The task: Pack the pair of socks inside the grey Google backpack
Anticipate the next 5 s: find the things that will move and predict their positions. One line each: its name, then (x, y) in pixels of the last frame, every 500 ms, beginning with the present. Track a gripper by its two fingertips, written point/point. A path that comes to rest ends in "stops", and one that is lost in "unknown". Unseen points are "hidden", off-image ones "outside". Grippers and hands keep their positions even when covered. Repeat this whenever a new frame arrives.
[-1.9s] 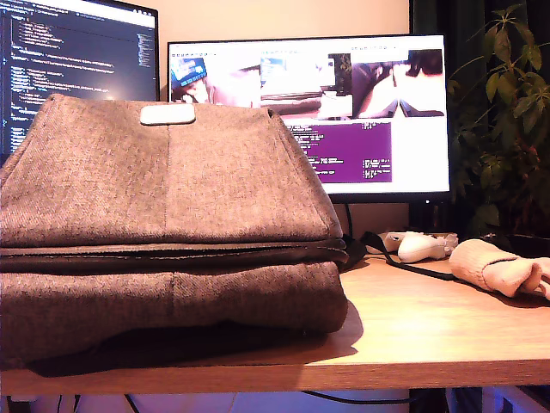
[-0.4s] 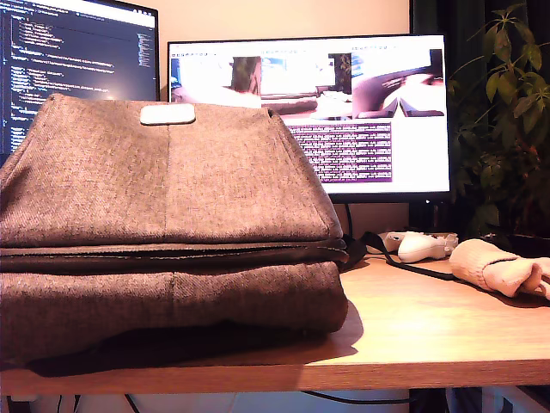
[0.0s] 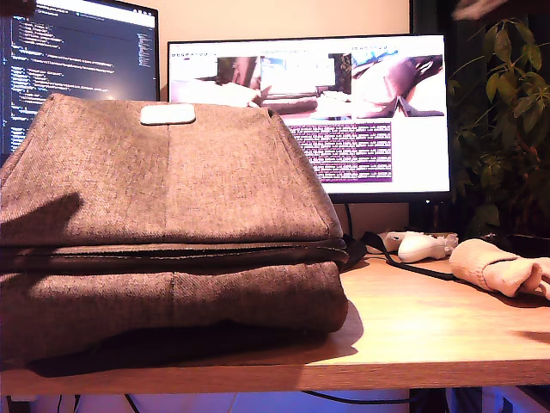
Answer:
grey Google backpack: (168, 224) (168, 224) (168, 224) (164, 216) (157, 201) (155, 188) (155, 188) (154, 187) (153, 185) (158, 178) (161, 180)
left gripper: (34, 12)/(31, 3) (38, 10)/(34, 3) (36, 21)/(38, 7) (36, 21)/(38, 8) (37, 21)/(38, 9) (39, 13)/(40, 3) outside (211, 107)/(188, 62) (209, 93)/(190, 52) (205, 61)/(187, 24) (204, 60)/(186, 24)
right gripper: (453, 15)/(458, 19) (311, 21)/(334, 40) (262, 105)/(297, 120) (259, 102)/(289, 110) (251, 77)/(275, 78) (243, 30)/(256, 24) (244, 32)/(256, 25) (244, 32)/(256, 25) (245, 31)/(257, 25) (241, 21)/(275, 24) outside

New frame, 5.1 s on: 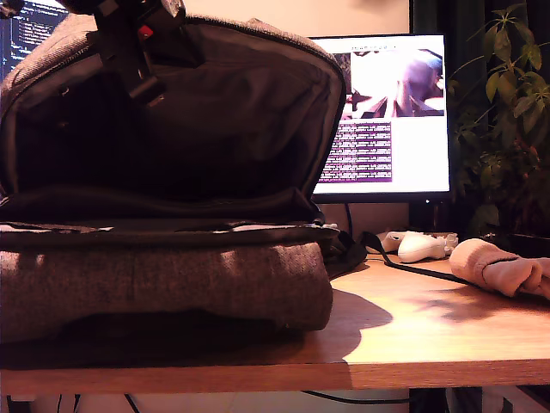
grey Google backpack: (162, 181) (162, 179) (162, 179) (162, 179) (162, 179) (162, 179) (162, 179) (162, 179) (170, 175) (189, 165) (202, 159)
pair of beige socks: (504, 269) (504, 269) (504, 269) (503, 271) (502, 272) (486, 232) (476, 107) (501, 20) (525, 23) (539, 43) (449, 105)
right gripper: outside (460, 108)/(516, 112) (453, 199)/(509, 201) (455, 240)/(496, 237) (460, 261)/(482, 253) (456, 230)/(471, 221) (454, 100)/(468, 94) (484, 10)/(498, 6) (507, 4)/(520, 0) outside (421, 90)/(434, 82)

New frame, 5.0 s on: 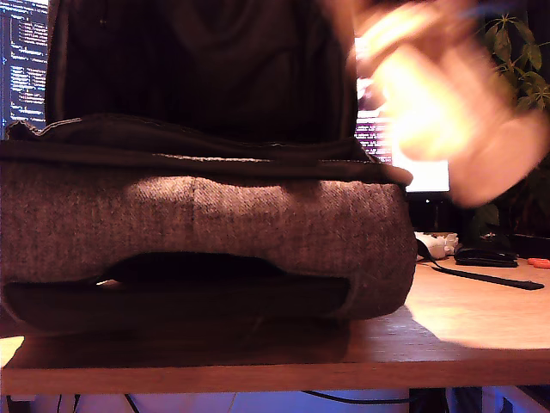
grey Google backpack: (202, 159) (203, 163) (203, 163) (199, 157) (198, 156) (200, 158) (205, 157) (203, 154) (192, 150) (181, 145) (179, 141)
pair of beige socks: (449, 105) (361, 131) (273, 90) (237, 105) (215, 123) hidden hidden hidden hidden hidden hidden
right gripper: (421, 90)/(434, 82) (365, 133)/(376, 120) (294, 131)/(297, 114) (247, 153)/(254, 136) (235, 151)/(245, 137) (209, 151)/(220, 141) (195, 144)/(208, 139) (183, 135)/(203, 134) (193, 133)/(222, 138) (214, 114)/(248, 123) (232, 86)/(266, 95)

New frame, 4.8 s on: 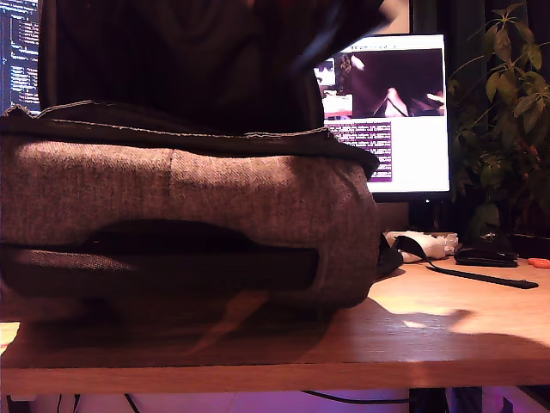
grey Google backpack: (179, 141) (179, 141) (178, 144) (178, 147) (191, 164) (208, 183) (224, 203) (228, 216) (228, 228) stops
left gripper: outside outside outside outside outside outside (261, 117)/(251, 77) (260, 90)/(262, 62) (259, 57)/(276, 43) (242, 36)/(250, 31) (173, 43)/(179, 37)
right gripper: (232, 86)/(266, 95) outside outside (471, 36)/(478, 38) (482, 39)/(488, 42) (496, 43)/(501, 47) (509, 47)/(514, 52) (513, 52)/(517, 56) (513, 57)/(517, 61) (516, 65)/(521, 68) outside

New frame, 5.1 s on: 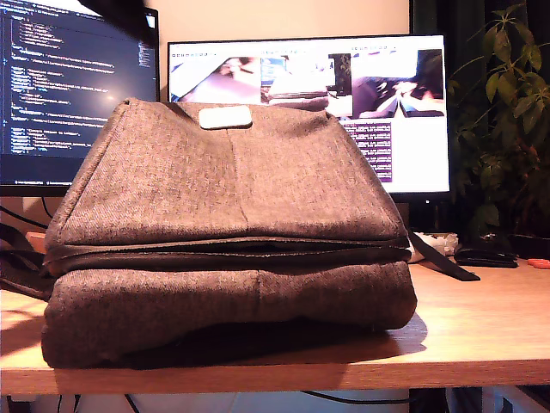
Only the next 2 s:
left gripper: (150, 46)/(155, 40) (65, 22)/(71, 17) outside outside outside

